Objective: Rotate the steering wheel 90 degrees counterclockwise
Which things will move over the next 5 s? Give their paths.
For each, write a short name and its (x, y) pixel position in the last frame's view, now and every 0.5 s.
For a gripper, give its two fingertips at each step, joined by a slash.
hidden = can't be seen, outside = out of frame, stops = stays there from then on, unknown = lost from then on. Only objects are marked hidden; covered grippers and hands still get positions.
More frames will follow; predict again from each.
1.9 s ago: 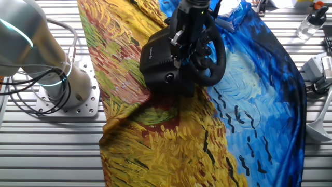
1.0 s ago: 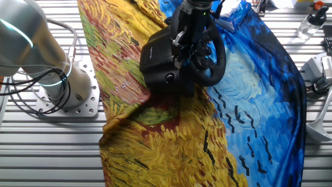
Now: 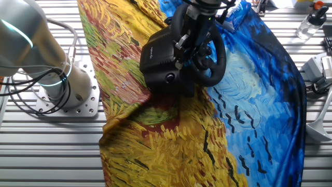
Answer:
black steering wheel: (198, 45) (199, 45) (199, 45) (200, 45) (200, 45) (201, 46) (202, 46) stops
black robot gripper: (178, 68)/(185, 65) (178, 68)/(185, 66) (179, 69)/(186, 67) (181, 72)/(187, 69) (184, 75)/(190, 72) (186, 77)/(191, 74) (188, 81)/(194, 77) (190, 84)/(196, 81) (192, 87)/(197, 84) (194, 90)/(199, 87) (195, 91)/(200, 88)

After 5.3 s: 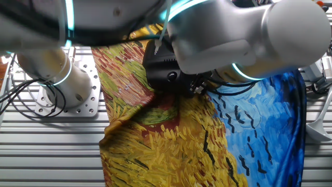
black robot gripper: (195, 92)/(200, 89) (195, 91)/(200, 89) (194, 91)/(200, 88) (192, 87)/(199, 85) (190, 79)/(197, 78) (192, 67)/(197, 67) (194, 53)/(199, 55) (194, 43)/(201, 45) (191, 39)/(198, 41) (190, 40)/(197, 41) (193, 45)/(199, 46)

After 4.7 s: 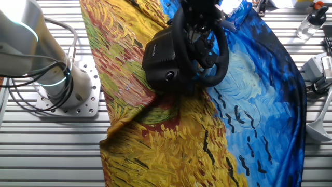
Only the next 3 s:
black robot gripper: (190, 41)/(197, 42) (195, 48)/(201, 49) (198, 51)/(204, 52) (198, 51)/(204, 52) (198, 49)/(204, 50) (199, 47)/(204, 49) (199, 50)/(204, 52)

